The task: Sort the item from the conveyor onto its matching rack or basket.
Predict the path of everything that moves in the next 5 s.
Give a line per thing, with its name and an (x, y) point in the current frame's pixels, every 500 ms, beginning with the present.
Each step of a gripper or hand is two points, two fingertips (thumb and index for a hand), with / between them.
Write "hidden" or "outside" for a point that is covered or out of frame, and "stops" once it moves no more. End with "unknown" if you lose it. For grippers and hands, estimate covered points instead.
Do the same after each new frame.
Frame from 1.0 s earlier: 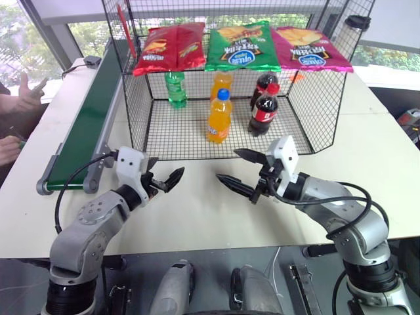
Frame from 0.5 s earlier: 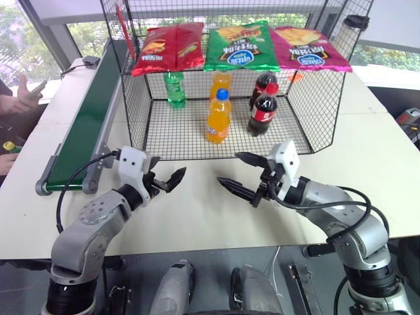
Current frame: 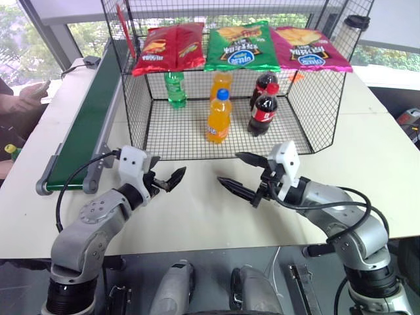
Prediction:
green soda bottle with yellow cap: (18, 157) (16, 34) (70, 42) (98, 54) (88, 70) (77, 92) (64, 121) (56, 140) (72, 133) (110, 127) (147, 127)
left gripper: (160, 157)/(186, 167) (160, 156)/(186, 166) (160, 155)/(186, 165) (154, 154)/(181, 163) (107, 143)/(138, 145) (63, 141)/(97, 142) (56, 146)/(92, 147) (53, 149)/(85, 144) (72, 141)/(103, 139) (108, 135)/(137, 137) (139, 134)/(167, 135)
right gripper: (235, 154)/(217, 178) (235, 155)/(217, 179) (235, 155)/(217, 179) (235, 158)/(219, 184) (230, 160)/(217, 190) (222, 160)/(210, 193) (223, 160)/(210, 191) (224, 158)/(210, 189) (224, 158)/(211, 190) (228, 158)/(213, 188) (235, 158)/(218, 184)
hand on the left: (13, 161)/(11, 167) (10, 41)/(31, 34) (17, 43)/(38, 46) (15, 151)/(13, 161) outside outside outside outside outside outside outside
hand on the right: (41, 84)/(47, 94) (37, 85)/(48, 93) (38, 86)/(48, 93) (41, 89)/(49, 96) stops

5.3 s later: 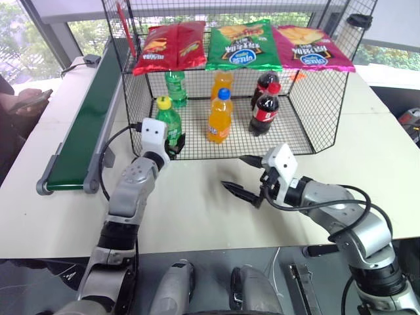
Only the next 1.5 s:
left gripper: (158, 133)/(184, 134) (160, 127)/(184, 128) (162, 124)/(184, 125) (161, 123)/(184, 124)

